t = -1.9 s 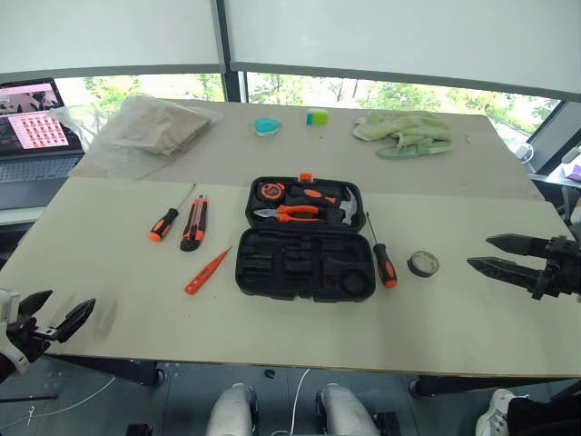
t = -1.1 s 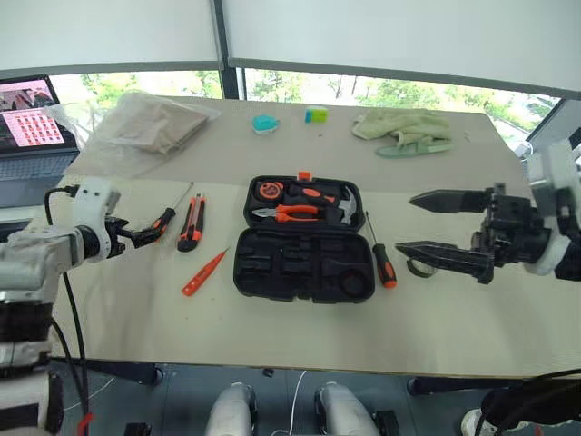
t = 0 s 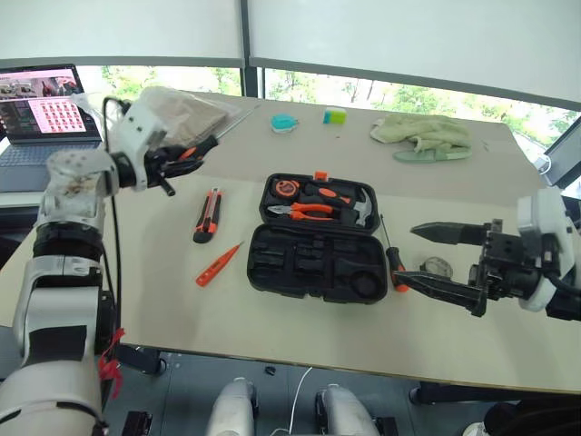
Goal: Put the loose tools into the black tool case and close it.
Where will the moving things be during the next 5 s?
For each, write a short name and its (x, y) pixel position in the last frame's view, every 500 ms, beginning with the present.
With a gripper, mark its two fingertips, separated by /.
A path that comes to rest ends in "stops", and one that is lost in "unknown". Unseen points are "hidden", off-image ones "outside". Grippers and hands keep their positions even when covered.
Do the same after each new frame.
black tool case: (318, 238) (310, 237) (310, 237) (310, 235) (312, 235) (313, 234) (309, 234) stops
black and orange screwdriver: (213, 139) (302, 228) (300, 235) (300, 233) (302, 234) (303, 235) (300, 235) stops
black and orange screwdriver: (394, 257) (386, 254) (389, 254) (389, 254) (390, 255) (391, 255) (387, 253) (387, 253) (387, 253) (403, 210) (352, 235)
left gripper: (203, 162)/(192, 149) (282, 232)/(281, 219) (281, 240)/(281, 226) (294, 221)/(290, 213) (297, 228)/(294, 221) (299, 234)/(297, 229) (296, 229)/(304, 203) (292, 234)/(307, 193) (291, 241)/(304, 198) (278, 256)/(286, 219) (266, 262)/(270, 225)
right gripper: (392, 274)/(409, 231) (398, 282)/(420, 243) (400, 275)/(426, 237) (399, 276)/(424, 238) (397, 277)/(424, 242) (395, 279)/(424, 246) (427, 301)/(463, 280) (407, 296)/(443, 285) (382, 272)/(406, 266) (398, 230)/(423, 228) (365, 251)/(372, 236)

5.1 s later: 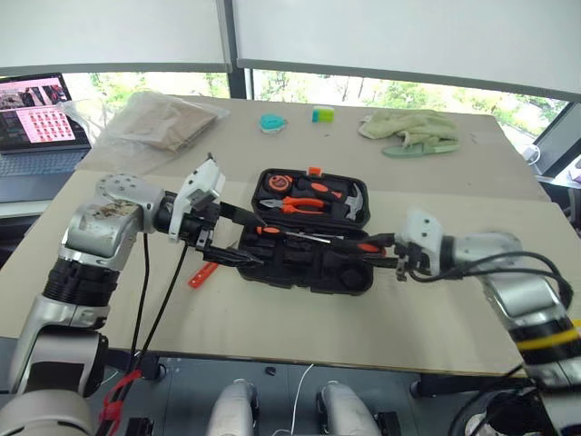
black and orange screwdriver: (338, 243) (328, 242) stops
orange voltage tester pen: (211, 266) (213, 265) (212, 266) (212, 266) (211, 267) (210, 267) (211, 266) (214, 263) (198, 267) (218, 248) (247, 247)
left gripper: (264, 263)/(267, 225) (267, 260)/(269, 222) (271, 255)/(272, 219) (273, 253)/(274, 217) (251, 256)/(245, 222) (217, 261)/(197, 233) (216, 268)/(192, 242) (223, 264)/(206, 250) (208, 268)/(195, 257) (224, 249)/(216, 237) (250, 251)/(245, 238)
right gripper: (356, 259)/(358, 241) (347, 254)/(348, 237) (321, 243)/(334, 221) (319, 243)/(322, 239) (327, 239)/(333, 225) (345, 244)/(357, 211) (347, 271)/(361, 226) (343, 276)/(357, 230) (346, 283)/(364, 238) (351, 284)/(371, 240) (353, 283)/(374, 240)

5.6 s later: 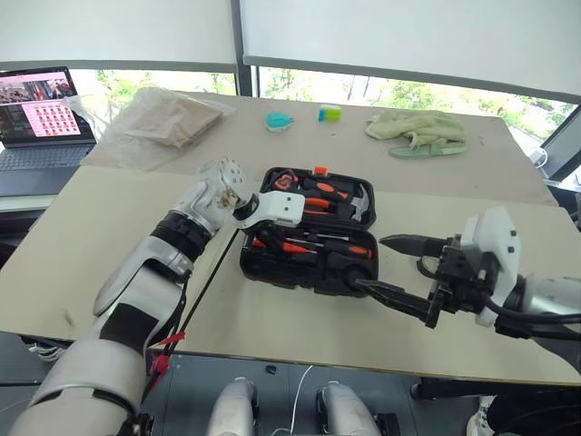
orange and black utility knife: hidden (205, 216) (208, 215) (208, 215) (206, 216) (204, 217) (204, 216) (206, 215) (202, 213) (290, 260) (293, 265)
left gripper: (282, 253)/(281, 239) (286, 244)/(286, 227) (287, 243)/(285, 238) (289, 244)/(287, 239) (288, 245)/(287, 240) (228, 252)/(213, 237) (202, 243)/(182, 227) (223, 220)/(212, 213) (214, 219)/(200, 212) (281, 273)/(278, 253) (283, 269)/(281, 253)
right gripper: (355, 282)/(379, 241) (354, 281)/(379, 240) (355, 280)/(379, 239) (354, 278)/(379, 239) (353, 277)/(377, 238) (348, 262)/(369, 225) (339, 255)/(358, 217) (329, 259)/(347, 219) (332, 268)/(351, 228) (342, 270)/(364, 233) (346, 279)/(367, 241)

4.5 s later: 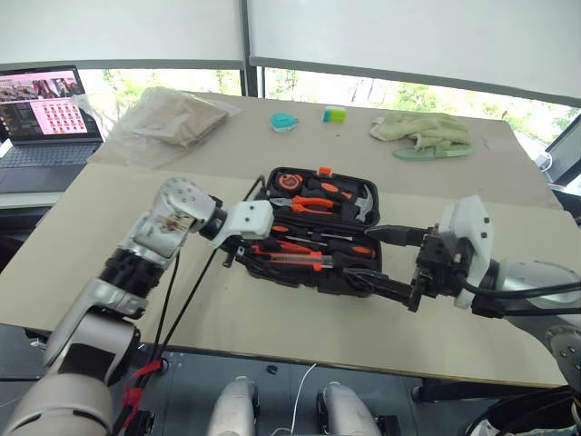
orange and black utility knife: (290, 260) (293, 265) (294, 267) stops
black tape roll: hidden hidden hidden hidden hidden hidden (436, 268) (433, 266) (436, 267) (424, 263) (374, 262)
left gripper: (281, 273)/(278, 253) (283, 269)/(281, 253) (284, 260)/(284, 251) (287, 256)/(287, 251) (290, 260)/(290, 254) (291, 259)/(292, 249) (284, 255)/(292, 224) (289, 259)/(299, 217) (300, 263)/(309, 219) (298, 264)/(306, 220) (296, 273)/(305, 228)
right gripper: (342, 270)/(364, 233) (346, 279)/(367, 241) (350, 290)/(372, 252) (353, 300)/(375, 260) (354, 299)/(375, 259) (369, 301)/(394, 266) (456, 325)/(491, 304) (476, 320)/(513, 304) (417, 279)/(445, 262) (406, 269)/(421, 262) (357, 277)/(367, 261)

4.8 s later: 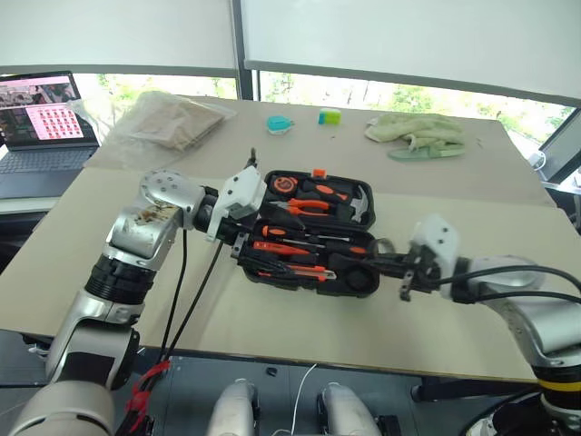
black tool case: (312, 234) (316, 234) (316, 234) (316, 235) (316, 249) (315, 274) (314, 279) (314, 279) (316, 268) (328, 241) (325, 248)
black and orange screwdriver: (303, 235) (307, 235) (307, 235) (307, 236) (306, 249) (303, 273) (302, 279) (301, 278) (303, 271) (312, 255) (308, 253)
black and orange screwdriver: (328, 247) (331, 247) (331, 247) (331, 248) (331, 264) (331, 289) (330, 294) (329, 294) (330, 286) (339, 269) (335, 268)
orange voltage tester pen: (284, 248) (288, 248) (288, 248) (287, 250) (286, 266) (282, 293) (281, 298) (280, 298) (282, 290) (294, 273) (288, 269)
orange and black utility knife: (293, 272) (297, 272) (297, 272) (296, 273) (295, 290) (292, 319) (291, 326) (290, 325) (293, 317) (304, 298) (296, 294)
black tape roll: (381, 252) (364, 278) (362, 278) (363, 280) (365, 297) (368, 328) (368, 335) (367, 335) (368, 324) (377, 303) (368, 303)
left gripper: (295, 272)/(305, 228) (297, 274)/(306, 229) (264, 233)/(257, 212) (255, 237)/(252, 228) (247, 256)/(246, 251) (239, 287)/(239, 282) (244, 241)/(232, 230) (261, 235)/(249, 228) (265, 229)/(258, 225) (268, 213)/(265, 208) (260, 219)/(257, 213)
right gripper: (361, 263)/(372, 254) (350, 298)/(360, 272) (392, 244)/(408, 232) (385, 253)/(391, 246) (384, 272)/(386, 266) (388, 302)/(390, 296) (385, 270)/(397, 259) (372, 253)/(382, 247) (376, 243)/(382, 238) (392, 227)/(395, 221) (393, 241)/(399, 235)

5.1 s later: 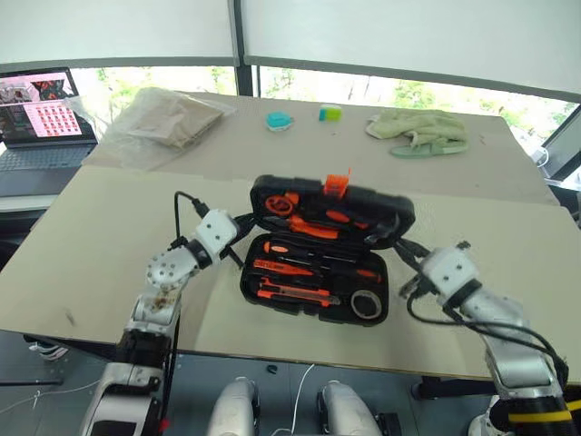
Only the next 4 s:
black tool case: (323, 251) (315, 281) (322, 279) (329, 276) (330, 274) (330, 274) (327, 272) (322, 267) (320, 267)
left gripper: (258, 222)/(254, 215) (212, 252)/(184, 222) (241, 244)/(224, 223) (270, 234)/(262, 223) (308, 258)/(307, 252) (320, 264)/(319, 259) (319, 263)/(318, 258) (326, 268)/(325, 263) (241, 257)/(241, 231)
right gripper: (393, 245)/(399, 239) (408, 340)/(424, 311) (399, 338)/(408, 320) (395, 312)/(400, 303) (390, 306)/(393, 302) (362, 315)/(364, 311) (354, 305)/(358, 302) (355, 288)/(358, 284) (433, 287)/(442, 263)

